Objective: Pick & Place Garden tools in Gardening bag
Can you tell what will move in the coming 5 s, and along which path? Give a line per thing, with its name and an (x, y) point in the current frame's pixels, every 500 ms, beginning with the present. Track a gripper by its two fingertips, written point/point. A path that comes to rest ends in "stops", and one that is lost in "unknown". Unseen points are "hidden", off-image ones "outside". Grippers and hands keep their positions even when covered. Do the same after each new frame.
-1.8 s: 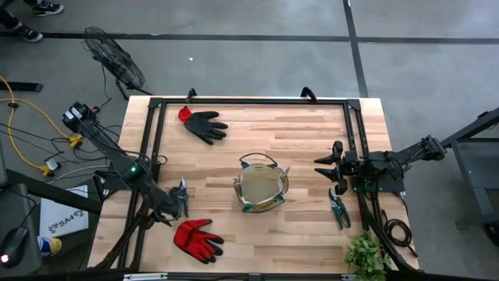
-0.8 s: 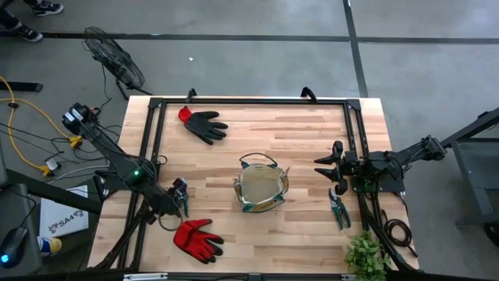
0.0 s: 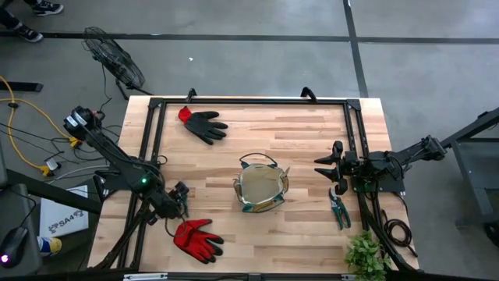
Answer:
green-handled shears with wrist strap: (179, 199) (175, 201) (174, 200) (174, 201) (186, 198) (206, 198) (228, 216) (251, 227) (263, 220) (257, 205) (259, 194)
robot's left gripper: (180, 209)/(175, 214) (181, 208)/(175, 213) (181, 208)/(175, 213) (180, 210)/(178, 212) (202, 201)/(201, 204) (219, 195)/(219, 198) (238, 218)/(238, 221) (262, 225)/(263, 228) (274, 214)/(276, 217) (266, 196)/(269, 197) (268, 183)/(271, 185)

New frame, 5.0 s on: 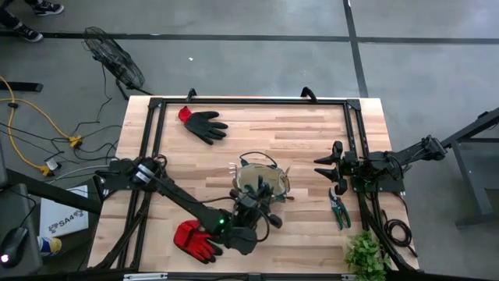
robot's left gripper: (268, 183)/(271, 185) (267, 179)/(270, 180) (267, 179)/(270, 181) (269, 183)/(271, 184) (269, 182)/(272, 183) (269, 183)/(272, 184) (269, 183)/(275, 187) (265, 181)/(275, 186) (264, 177)/(281, 188) stops

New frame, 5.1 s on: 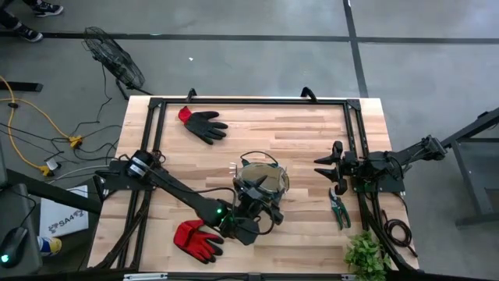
robot's left gripper: (266, 174)/(283, 186) (264, 170)/(281, 184) (266, 165)/(281, 180) (264, 173)/(274, 190) (271, 179)/(276, 197) (275, 181)/(278, 201) (268, 180)/(268, 201) (242, 174)/(242, 193) (220, 172)/(217, 187) (210, 172)/(203, 190) (202, 174)/(195, 191)

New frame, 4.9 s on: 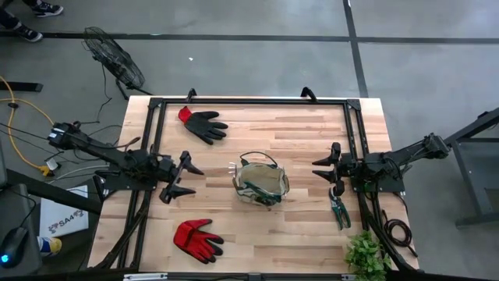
robot's left gripper: (204, 174)/(196, 191) (196, 176)/(187, 194) (187, 181)/(175, 199) (184, 178)/(172, 197) (188, 181)/(177, 199) (192, 185)/(181, 202) (195, 188)/(184, 204) stops
robot's right gripper: (312, 171)/(312, 164) (312, 171)/(312, 164) (312, 171)/(312, 164) (312, 171)/(312, 164) (312, 170)/(312, 163) (313, 175)/(312, 168) (317, 184)/(314, 180) (321, 179)/(319, 176) (314, 187)/(314, 187) (314, 204)/(314, 204) (317, 209)/(317, 209)

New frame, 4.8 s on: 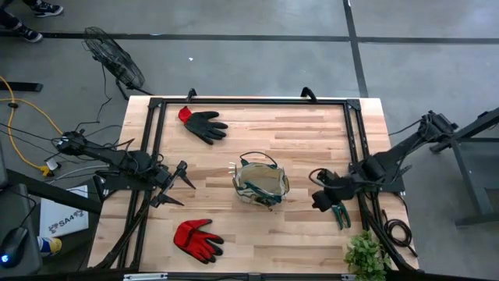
robot's left gripper: (196, 190)/(185, 205) (198, 185)/(188, 201) (202, 161)/(199, 178) (202, 156)/(200, 172) stops
robot's right gripper: (313, 207)/(313, 207) (327, 215)/(327, 215) (331, 215)/(331, 215) (339, 210)/(342, 210) (334, 212)/(345, 210) (328, 217)/(339, 216) (334, 216)/(345, 213) (336, 220)/(346, 215) (342, 225)/(351, 219) (341, 223)/(350, 218) (340, 221)/(347, 217)

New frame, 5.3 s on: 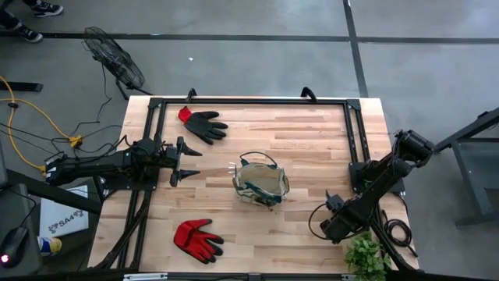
green-handled pruning shears: (337, 209) (335, 209) (330, 204) (321, 186) (303, 166) (280, 152) (254, 149) (246, 165) (250, 174) (254, 180) (257, 183)
robot's right gripper: (340, 220)/(344, 217) (339, 219)/(341, 218) (330, 218)/(331, 217) (325, 200)/(326, 199) (311, 179)/(312, 177) (284, 164)/(285, 162) (261, 164)/(261, 162) (256, 176)/(256, 174) (263, 190)/(263, 188) (266, 190)/(266, 189) (277, 187)/(277, 185)

